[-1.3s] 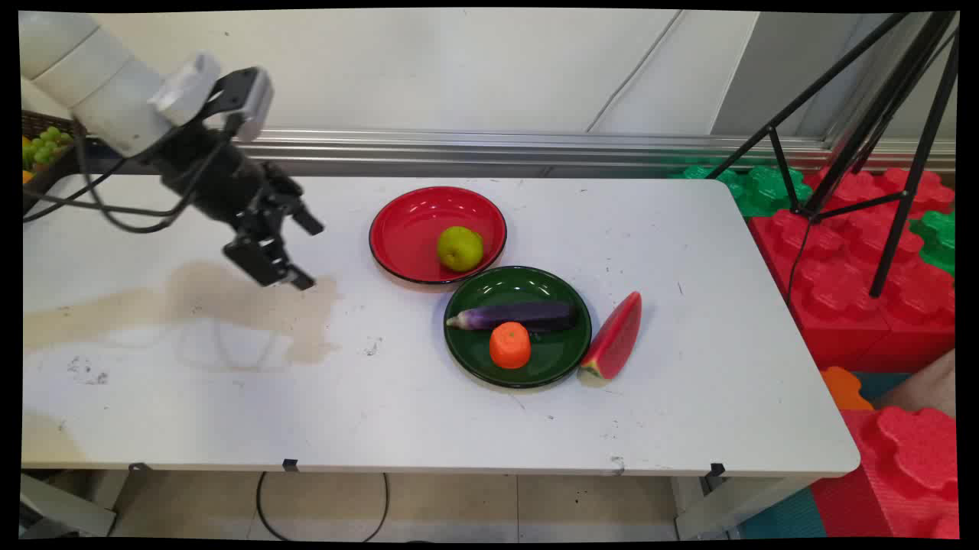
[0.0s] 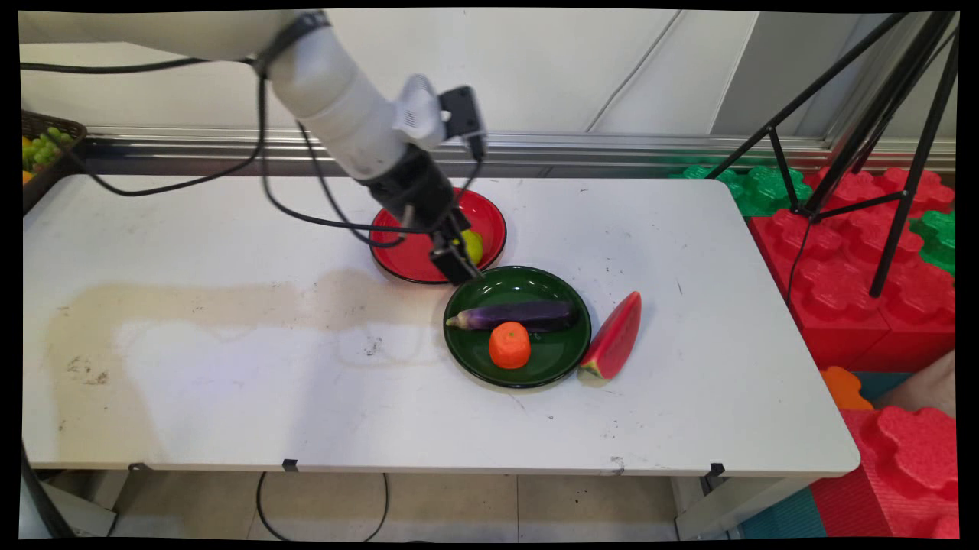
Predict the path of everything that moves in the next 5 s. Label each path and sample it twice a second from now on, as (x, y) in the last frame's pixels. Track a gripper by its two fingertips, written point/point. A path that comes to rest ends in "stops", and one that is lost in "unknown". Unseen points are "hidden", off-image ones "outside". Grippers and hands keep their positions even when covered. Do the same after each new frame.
purple eggplant: (514, 316) (514, 316) (514, 316) (514, 316) (512, 309) (512, 290) (499, 241) (470, 182) (423, 129) (402, 129) (400, 160)
black robot gripper: (470, 232)/(471, 284) (491, 251)/(496, 300) (513, 270)/(520, 316) (531, 288)/(540, 329) (536, 297)/(543, 320) (537, 276)/(543, 299) (528, 225)/(533, 248) (503, 163)/(508, 185) (456, 111)/(459, 131) (432, 113)/(436, 132) (428, 146)/(432, 164)

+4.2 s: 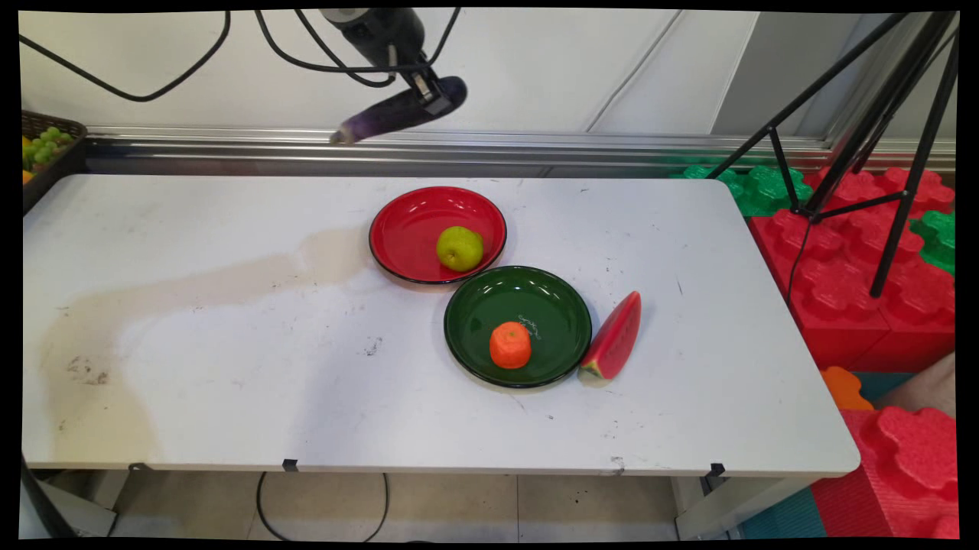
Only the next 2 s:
purple eggplant: (402, 110) (401, 141) (400, 172) (403, 194) (414, 212)
black robot gripper: (434, 93)/(438, 113) (431, 126)/(434, 145) (427, 159)/(431, 177) (428, 181)/(433, 198) (434, 191)/(438, 211)

